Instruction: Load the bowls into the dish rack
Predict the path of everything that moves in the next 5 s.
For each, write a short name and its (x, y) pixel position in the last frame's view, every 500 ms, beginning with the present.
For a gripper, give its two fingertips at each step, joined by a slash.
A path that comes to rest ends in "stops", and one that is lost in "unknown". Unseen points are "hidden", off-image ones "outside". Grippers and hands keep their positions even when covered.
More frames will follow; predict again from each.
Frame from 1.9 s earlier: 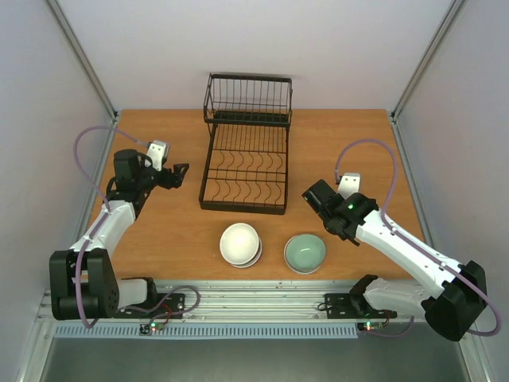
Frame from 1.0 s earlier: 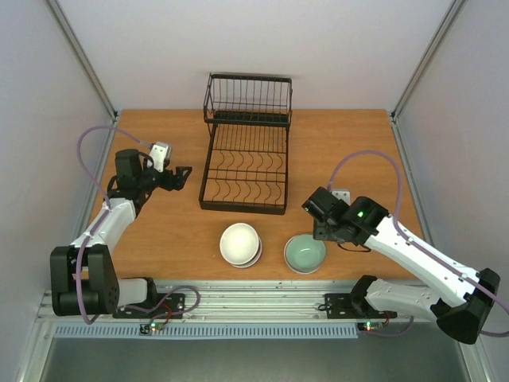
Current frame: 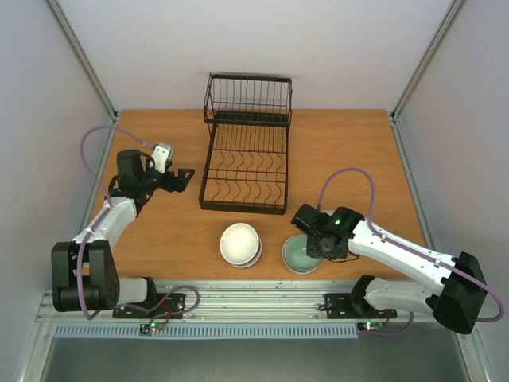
pale green bowl: (303, 253) (304, 236) (281, 204) (249, 183) (229, 175) (224, 181) (219, 182) (217, 183) (222, 180) (218, 182) (216, 185)
robot's left gripper: (172, 161)/(194, 170) (174, 162)/(194, 172) (184, 150)/(201, 163) (211, 154)/(222, 164) (215, 165)/(222, 170) (216, 170)/(216, 170) (213, 174)/(213, 174) (212, 176)/(213, 176) (210, 171)/(210, 171) (210, 169)/(211, 171) (211, 176)/(211, 176)
robot's right gripper: (322, 245)/(325, 244) (327, 238)/(329, 237) (308, 198)/(309, 197) (264, 168)/(265, 167) (250, 162)/(251, 161) (242, 164)/(243, 163) (232, 180)/(252, 163) (219, 187)/(240, 171) (224, 182)/(234, 176) (234, 181)/(240, 178) (217, 192)/(237, 174)

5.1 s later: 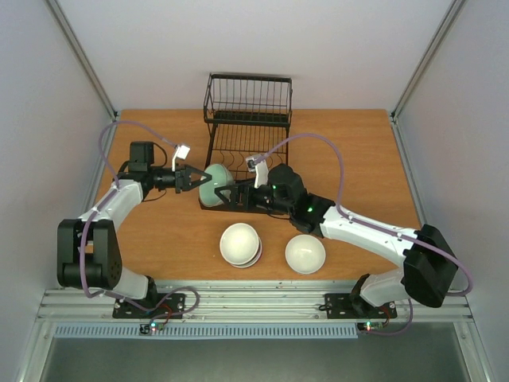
pale green bowl: (216, 185) (217, 186) (216, 185) (227, 185) hidden (259, 166) (263, 160) (268, 157) (272, 156) (277, 155) (277, 155)
robot's left gripper: (211, 176)/(212, 176) (212, 175)/(212, 176) (210, 173)/(210, 174) (210, 170)/(212, 176) (200, 161)/(210, 172) (199, 161)/(210, 172) (199, 163)/(210, 172) (200, 164)/(210, 173) stops
robot's right gripper: (217, 192)/(238, 174) (219, 191)/(242, 174) (216, 188)/(229, 179) (221, 189)/(238, 177) (241, 166)/(261, 153) (264, 165)/(280, 152) (268, 159)/(285, 148) (267, 157)/(284, 147) (267, 161)/(289, 152) (271, 168)/(297, 158) (264, 176)/(281, 167)

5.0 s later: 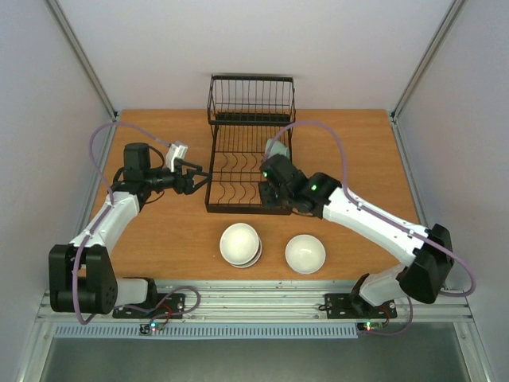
orange bowl with white interior: (239, 244) (239, 244) (239, 244) (240, 244) (241, 225) (239, 201) (231, 190) (222, 187) (219, 188) (220, 193) (221, 194)
robot's left gripper: (202, 167)/(211, 175) (202, 169)/(212, 177) (203, 169)/(212, 177) (203, 169)/(212, 177) (202, 166)/(213, 176) (209, 171)/(219, 182) (215, 176)/(220, 183) (216, 179)/(218, 182) (214, 179)/(215, 179) (221, 184)/(221, 185) (221, 185)/(221, 186)
robot's right gripper: (263, 188)/(275, 180) (254, 228)/(263, 218) (254, 231)/(262, 222) (257, 228)/(257, 227) (259, 206)/(260, 206) (259, 181)/(260, 181) (247, 169)/(248, 169) (242, 169)/(243, 169) (232, 170)/(236, 167) (231, 180)/(254, 159) (226, 193)/(250, 171)

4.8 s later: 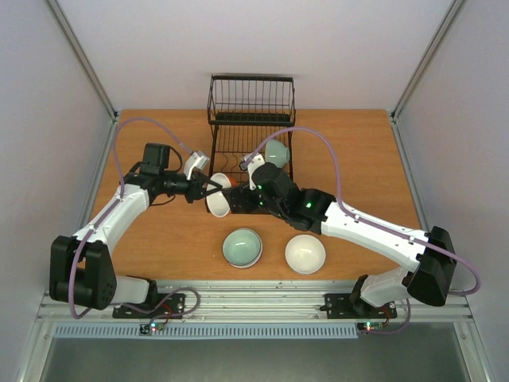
orange bowl with white interior: (221, 194) (221, 194) (221, 192) (220, 191) (224, 189) (234, 184) hidden (244, 158) (249, 157) (251, 157) (254, 158)
robot's left gripper: (221, 185)/(221, 186) (221, 185)/(221, 185) (220, 184)/(220, 184) (218, 181)/(218, 181) (216, 177)/(219, 182) (206, 168)/(216, 179) (198, 164)/(210, 173) stops
robot's right gripper: (227, 189)/(252, 167) (224, 196)/(248, 175) (221, 201)/(241, 182) (222, 198)/(235, 186) (223, 198)/(237, 185) (234, 190)/(250, 177) (237, 162)/(253, 150) (239, 159)/(252, 146) (246, 163)/(256, 149) (250, 163)/(260, 150) (252, 161)/(264, 150)

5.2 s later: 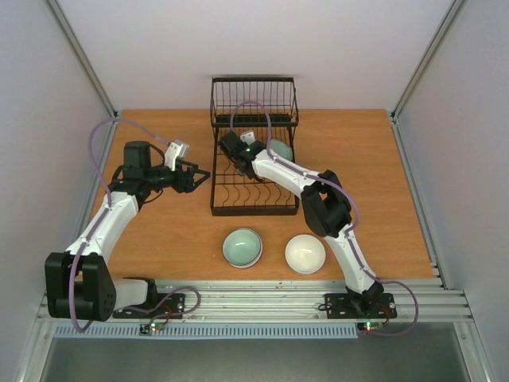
pale green bowl: (242, 247) (242, 247) (242, 247) (242, 247) (242, 247) (242, 247) (242, 247) (242, 247) (242, 246) (241, 236) (241, 226)
robot's left gripper: (198, 165)/(209, 173) (199, 165)/(210, 173) (199, 166)/(210, 174) (199, 166)/(210, 174) (200, 167)/(210, 174) (200, 167)/(210, 175) (200, 168)/(210, 175) (200, 168)/(210, 175) (200, 168)/(210, 175) (200, 168)/(210, 175) (209, 172)/(218, 182)
robot's right gripper: (253, 161)/(266, 151) (255, 163)/(270, 152) (258, 166)/(274, 152) (259, 159)/(275, 145) (259, 189)/(271, 177) (256, 229)/(262, 221) (253, 235)/(259, 228) (254, 234)/(257, 230) (256, 232)/(256, 231) (258, 227)/(258, 226) (256, 208)/(256, 208)

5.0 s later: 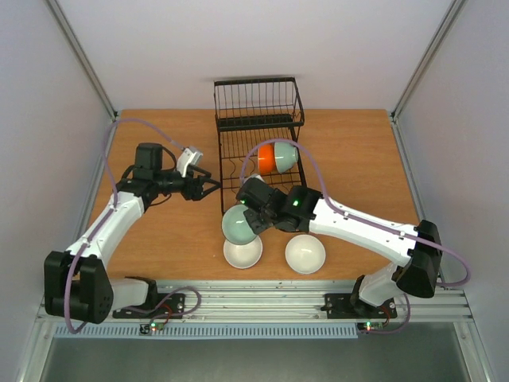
pale green bowl: (241, 225) (243, 197) (236, 187) (235, 188) (235, 189) (236, 190) (236, 191) (237, 192) (235, 189) stops
robot's left gripper: (211, 173)/(220, 183) (216, 177)/(224, 188) (220, 181)/(227, 191) (221, 184)/(223, 187) (221, 185)/(222, 186) (222, 186)/(223, 187) (223, 187)/(224, 187) (224, 185)/(224, 185) (223, 182)/(223, 182) stops
robot's right gripper: (257, 207)/(257, 206) (260, 177)/(260, 177) (252, 169)/(252, 169) (251, 170)/(252, 170) (250, 172)/(250, 172) (247, 173)/(248, 173) (246, 174)/(246, 174) (238, 172)/(243, 167) (236, 181)/(255, 162) (239, 193)/(260, 173) (231, 193)/(251, 175)

